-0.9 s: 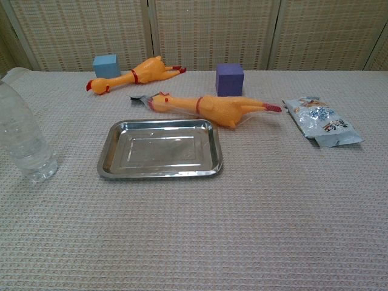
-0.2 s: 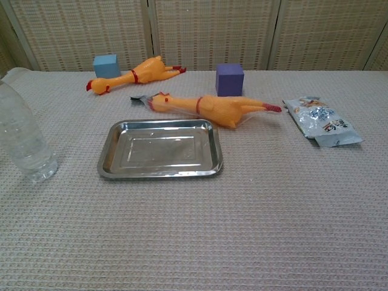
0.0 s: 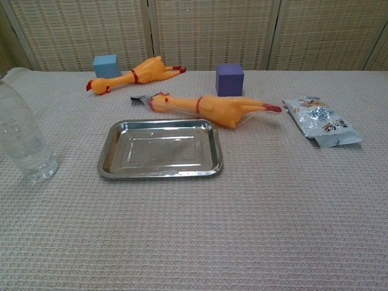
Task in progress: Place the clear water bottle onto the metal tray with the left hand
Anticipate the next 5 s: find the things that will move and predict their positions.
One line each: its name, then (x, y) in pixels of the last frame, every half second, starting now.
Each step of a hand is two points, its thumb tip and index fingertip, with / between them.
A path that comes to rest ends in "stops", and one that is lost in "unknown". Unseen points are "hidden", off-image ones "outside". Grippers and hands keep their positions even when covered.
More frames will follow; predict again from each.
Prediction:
clear water bottle: (20, 129) (20, 129) (21, 129) (20, 128) (18, 103) (29, 105) (39, 79) (40, 122) (1, 86) (19, 77) (70, 73)
left robot hand: outside (1, 150)/(4, 116) (25, 149)/(24, 111) (30, 146)/(35, 114) (24, 115)/(33, 90) (39, 121)/(52, 96) (52, 98)/(65, 69) (51, 145)/(65, 119) (4, 94)/(14, 65) (29, 95)/(39, 66) (83, 97)/(91, 67)

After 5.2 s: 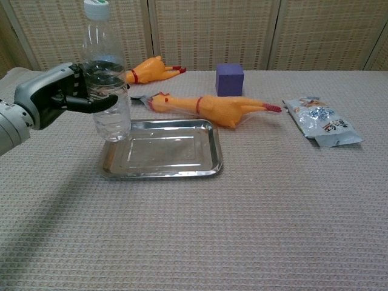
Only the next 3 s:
clear water bottle: (106, 74) (139, 94) (150, 113) (139, 113) (137, 111) (130, 113) (130, 113)
left robot hand: (118, 98)/(124, 69) (147, 118)/(151, 82) (158, 133)/(161, 97) (149, 135)/(147, 97) (144, 141)/(140, 94) (120, 145)/(120, 95) (62, 153)/(71, 100)

